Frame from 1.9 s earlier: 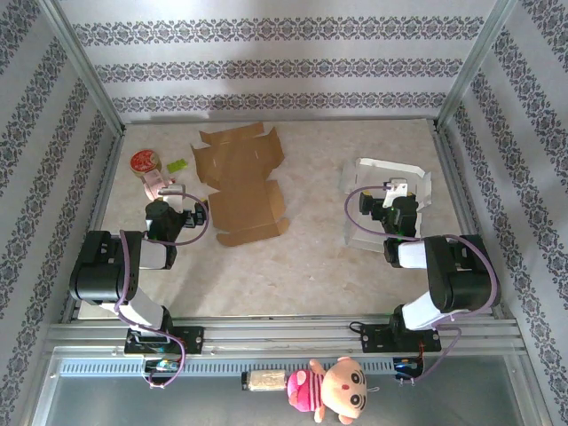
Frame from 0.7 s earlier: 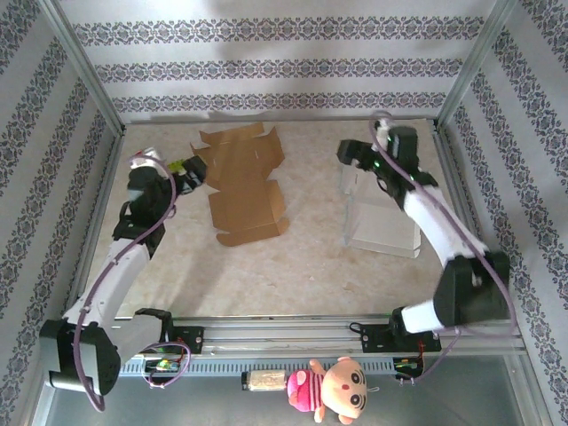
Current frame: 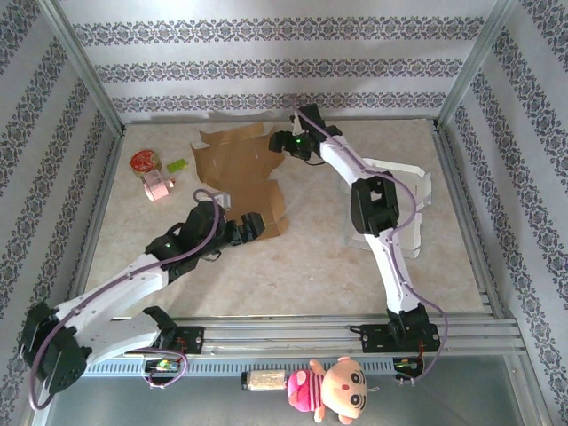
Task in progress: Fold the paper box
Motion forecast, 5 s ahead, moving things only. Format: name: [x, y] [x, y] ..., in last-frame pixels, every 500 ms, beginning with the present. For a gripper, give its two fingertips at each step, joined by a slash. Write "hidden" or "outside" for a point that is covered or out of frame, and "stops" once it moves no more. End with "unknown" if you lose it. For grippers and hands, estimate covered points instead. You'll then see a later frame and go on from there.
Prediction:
brown cardboard box: [241, 184] [249, 198] [256, 211] [265, 225] [268, 231] [265, 229] [262, 225] [259, 210] [261, 205] [262, 204] [262, 209]
robot's left gripper: [235, 230]/[261, 222] [206, 229]/[234, 219] [185, 220]/[208, 204] [217, 214]/[222, 210] [220, 199]/[220, 199] [225, 192]/[225, 192] [222, 192]/[222, 192] [202, 184]/[214, 179] [221, 173]/[224, 161] [222, 157]/[231, 152] [242, 175]/[252, 187]
robot's right gripper: [274, 146]/[292, 152] [276, 160]/[277, 160] [296, 186]/[296, 186] [301, 199]/[303, 199] [283, 170]/[303, 154] [265, 175]/[266, 148] [269, 169]/[269, 169] [276, 153]/[276, 152] [270, 153]/[271, 152] [272, 158]/[272, 158] [278, 161]/[278, 160]

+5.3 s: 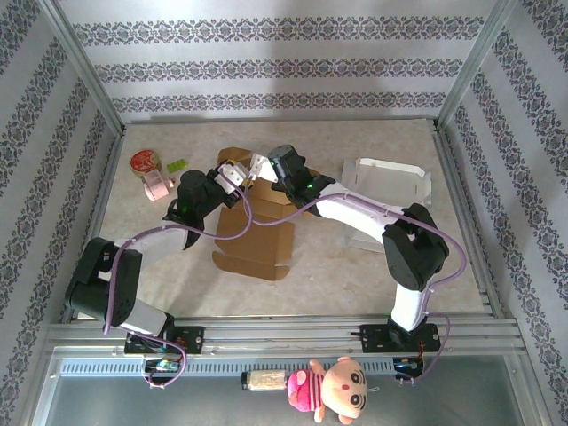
brown cardboard box: [262, 212] [262, 212] [263, 211] [264, 214] [272, 214] [279, 212] [270, 195] [260, 209] [256, 207] [253, 206] [258, 201]
robot's left gripper: [238, 165]/[250, 177] [235, 158]/[251, 174] [230, 152]/[249, 171] [241, 158]/[247, 164] [251, 168]/[251, 168] [263, 159]/[263, 159] [266, 150]/[266, 150] [262, 159]/[263, 160] [261, 160]/[261, 160] [262, 159]/[262, 159] [259, 155]/[263, 161]
robot's right gripper: [281, 162]/[281, 162] [281, 163]/[281, 162] [280, 162]/[280, 162] [281, 163]/[281, 163] [279, 181]/[285, 166] [305, 123]/[323, 120] [291, 157]/[302, 162] [289, 167]/[298, 169] [283, 171]/[297, 172] [279, 173]/[289, 175] [282, 173]/[290, 174]

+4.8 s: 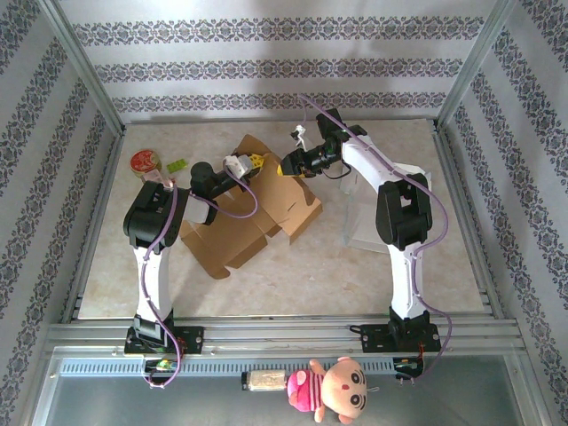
brown cardboard box: [251, 206] [269, 194] [275, 194] [282, 194] [286, 194] stops
robot's left gripper: [262, 159]/[262, 159] [246, 151]/[256, 162] [240, 153]/[250, 159] [257, 168]/[265, 173] [263, 171]/[271, 175] [277, 173]/[280, 174] [278, 180]/[283, 182] [244, 125]/[256, 133] [258, 139]/[265, 154] [269, 147]/[272, 153] [277, 152]/[277, 152]
robot's right gripper: [279, 174]/[287, 176] [290, 167]/[299, 164] [293, 166]/[303, 161] [296, 171]/[305, 164] [297, 169]/[306, 162] stops

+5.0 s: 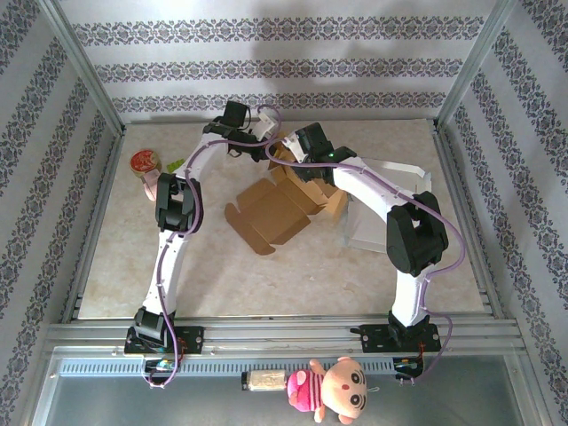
brown cardboard box: [287, 195] [285, 197] [288, 204] [287, 200] [289, 209] stops
robot's left gripper: [277, 152]/[277, 152] [270, 157]/[270, 157] [268, 167]/[268, 167] [270, 161]/[270, 161] [269, 180]/[269, 180] [260, 206]/[269, 204] [228, 170]/[244, 175] [249, 180]/[257, 192] [270, 178]/[273, 187] [276, 179]/[278, 183] [282, 175]/[282, 175]
robot's right gripper: [300, 168]/[309, 160] [306, 168]/[315, 160] [310, 168]/[318, 160] [311, 159]/[318, 152] [308, 168]/[313, 161] [303, 177]/[308, 170] stops

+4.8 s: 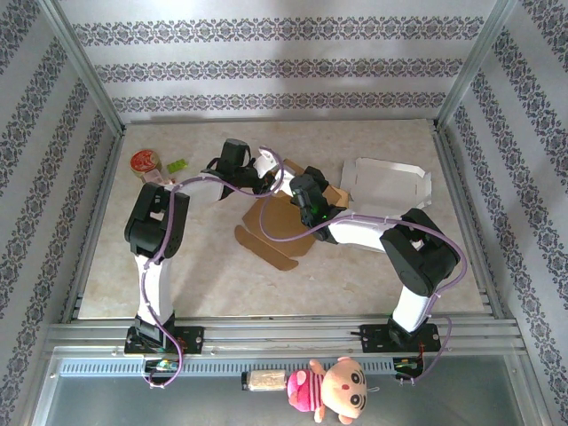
brown cardboard box: [289, 215] [287, 212] [283, 212] [283, 211] [283, 211] [284, 209] [281, 209] [278, 210] stops
robot's left gripper: [280, 177]/[283, 182] [285, 176]/[288, 181] [285, 177]/[285, 177] [285, 177]/[285, 177] [285, 173]/[289, 178] [289, 170]/[289, 171] [258, 165]/[263, 167] [246, 171]/[266, 177] [226, 141]/[256, 138] [248, 169]/[266, 163] [254, 173]/[267, 166]
robot's right gripper: [304, 179]/[309, 171] [304, 179]/[309, 172] [294, 195]/[311, 174] [314, 166]/[339, 162] [301, 180]/[315, 180] [301, 178]/[318, 178] [337, 163]/[363, 173] [332, 165]/[359, 176] [295, 167]/[320, 183] [286, 162]/[308, 179] [289, 160]/[312, 179]

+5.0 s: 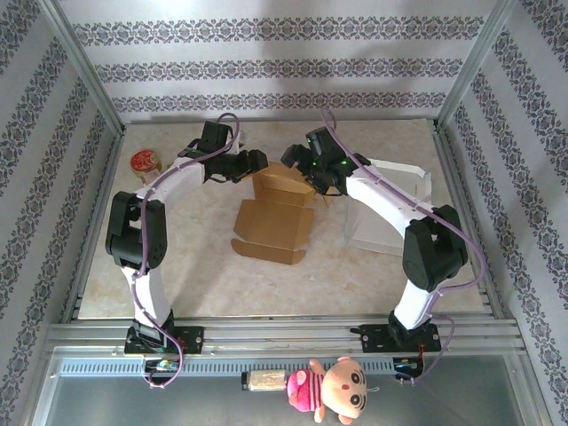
robot's left gripper: [254, 173]/[267, 166] [255, 174]/[268, 167] [254, 176]/[268, 169] [255, 176]/[268, 169] [255, 174]/[269, 168] [255, 174]/[269, 168] [255, 174]/[269, 168] [255, 175]/[268, 168] [259, 178]/[273, 170] [229, 167]/[252, 158] [290, 221]/[290, 221]
robot's right gripper: [289, 160]/[312, 179] [289, 168]/[307, 181] [287, 167]/[307, 183] [300, 212]/[319, 220] [297, 193]/[321, 199] [289, 189]/[305, 193] [287, 191]/[308, 194] [317, 190]/[345, 192] [318, 186]/[325, 188] stops

